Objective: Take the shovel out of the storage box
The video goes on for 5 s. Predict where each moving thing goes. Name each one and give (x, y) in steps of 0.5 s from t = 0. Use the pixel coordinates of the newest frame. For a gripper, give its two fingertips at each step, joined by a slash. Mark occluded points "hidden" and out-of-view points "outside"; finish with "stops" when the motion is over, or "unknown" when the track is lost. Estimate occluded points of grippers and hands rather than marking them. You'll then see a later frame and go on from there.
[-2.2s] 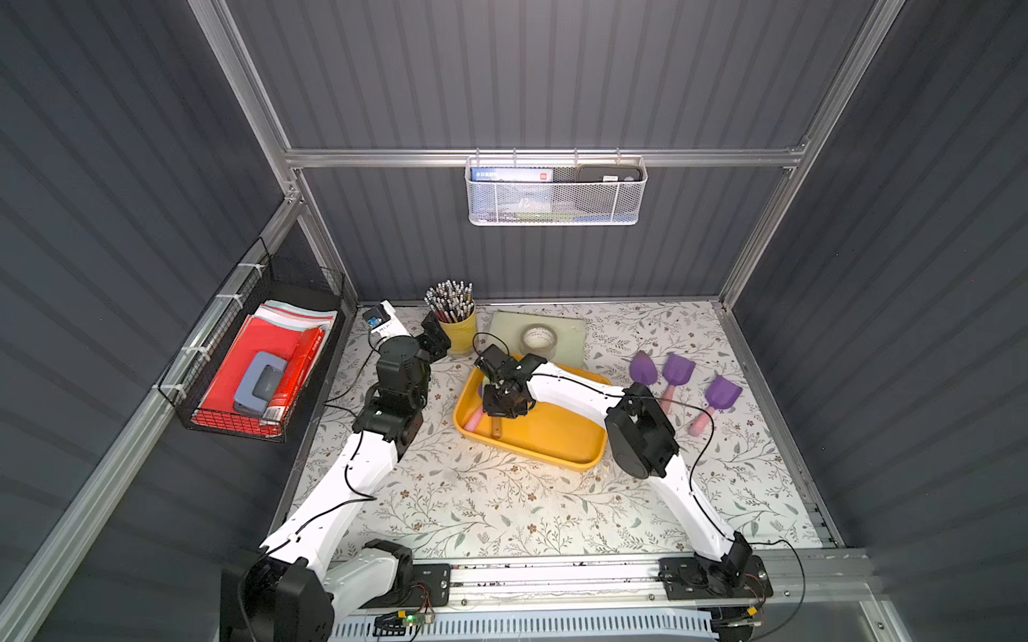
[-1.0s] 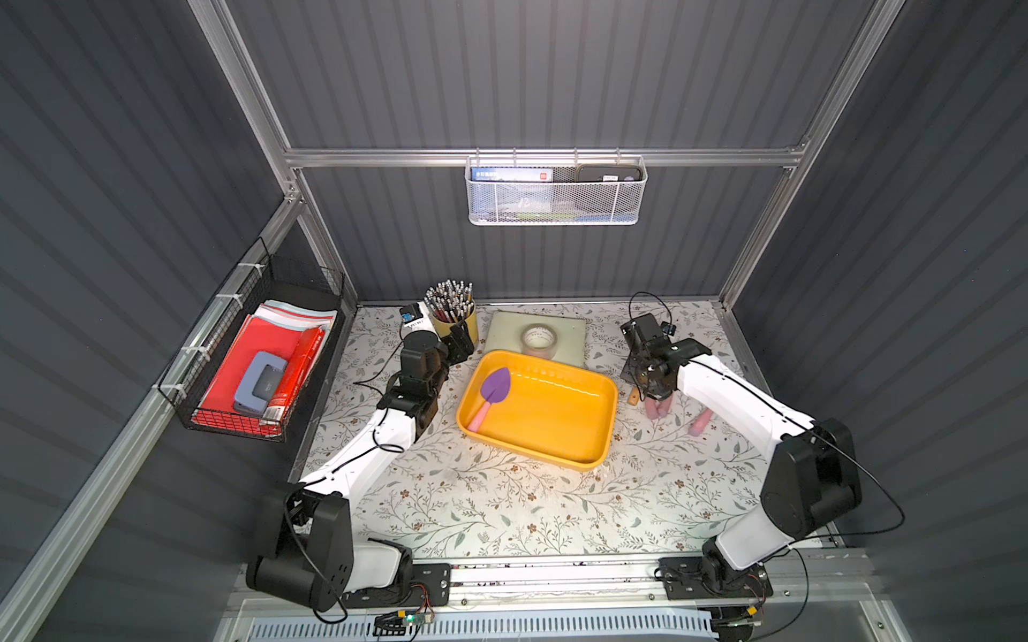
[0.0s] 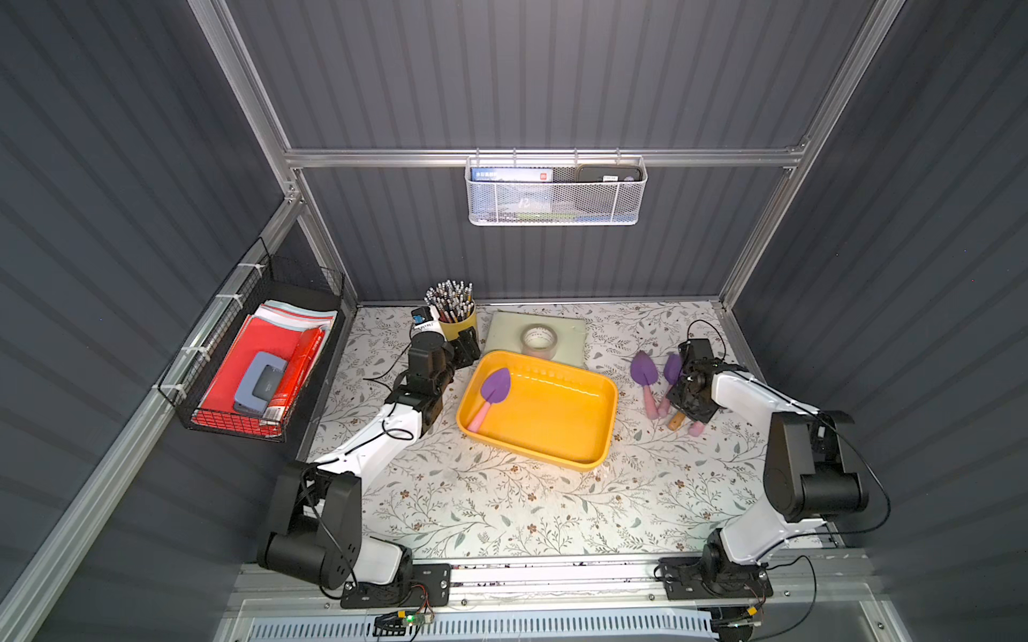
robot's left gripper: (446, 338)/(473, 329) (446, 340)/(474, 331) (449, 342)/(476, 333) (472, 339)/(499, 335) (501, 361)/(528, 362) (502, 386)/(529, 389) (497, 383)/(522, 385) (495, 382)/(516, 383) (496, 383)/(509, 383) (502, 381)/(506, 381) (510, 366)/(511, 366)
robot's right gripper: (682, 405)/(690, 411) (679, 409)/(687, 414) (677, 405)/(690, 414) (695, 366)/(709, 378) (689, 371)/(703, 382) (686, 374)/(700, 385) (683, 376)/(696, 387) (680, 377)/(693, 388) (675, 379)/(689, 390) (673, 380)/(686, 390) (662, 381)/(674, 390)

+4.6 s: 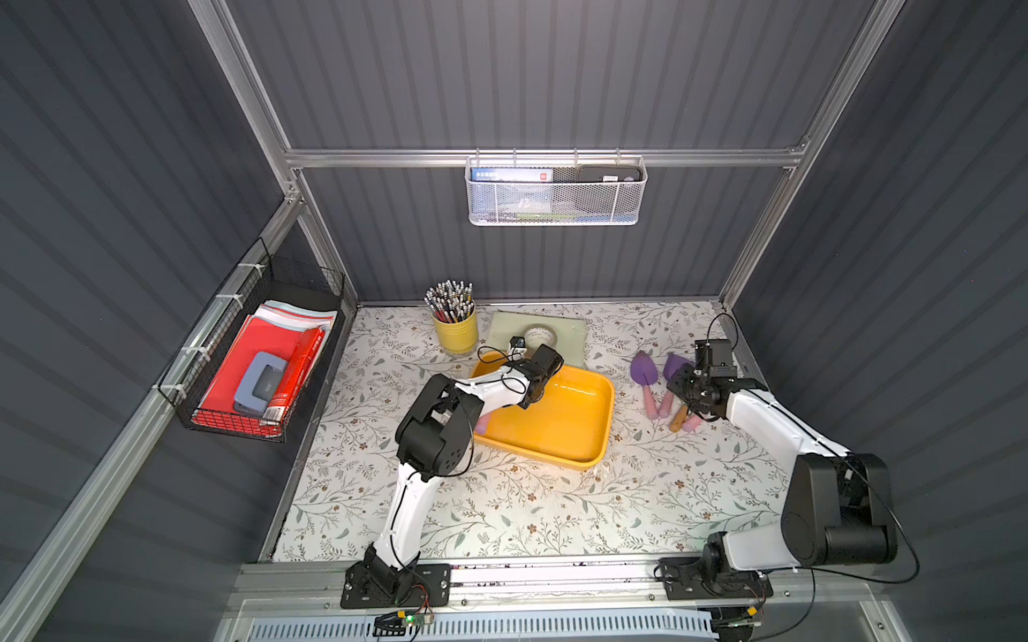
robot's left gripper: (503, 381)/(506, 381) (509, 361)/(514, 361) (494, 383)/(513, 383) (492, 387)/(506, 387) (493, 393)/(494, 393) (481, 392)/(499, 392) (485, 386)/(504, 386) (488, 411)/(508, 411) (465, 419)/(485, 419) (469, 423)/(489, 422) (477, 424)/(484, 424)
robot's right gripper: (672, 381)/(685, 391) (660, 381)/(673, 390) (653, 386)/(666, 394) (651, 389)/(664, 398) (645, 396)/(657, 404) (641, 397)/(654, 405) (636, 396)/(648, 403) stops

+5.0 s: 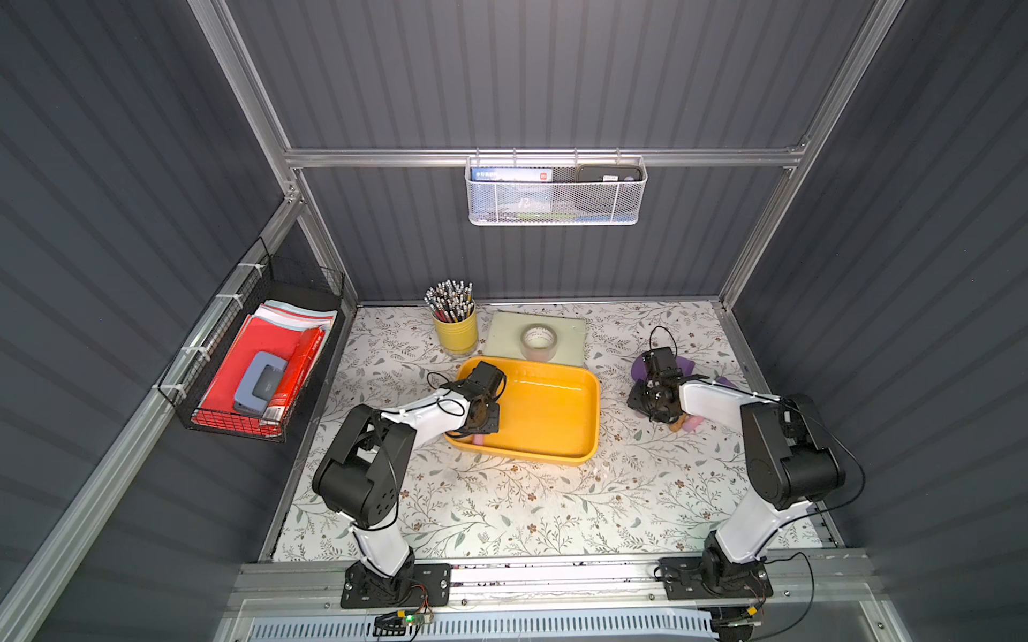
purple shovel with pink handle: (479, 411) (480, 398) (547, 337) (599, 317) (619, 340) (625, 358) stops
robot's left gripper: (477, 424)/(484, 424) (476, 404)/(485, 404) (542, 335)/(550, 336) (595, 330)/(603, 332) (614, 358)/(621, 360) (616, 360)/(625, 362) (603, 365)/(621, 369) (583, 285)/(616, 291) (431, 333)/(477, 329) (392, 389)/(433, 373) (404, 370)/(444, 361)
robot's right gripper: (632, 402)/(644, 408) (630, 401)/(643, 407) (649, 369)/(662, 378) (667, 367)/(681, 376) (667, 370)/(681, 380) (663, 374)/(678, 383) (660, 377)/(674, 386) (655, 378)/(669, 387) (668, 362)/(705, 378) (679, 384)/(721, 396) (676, 391)/(719, 400)

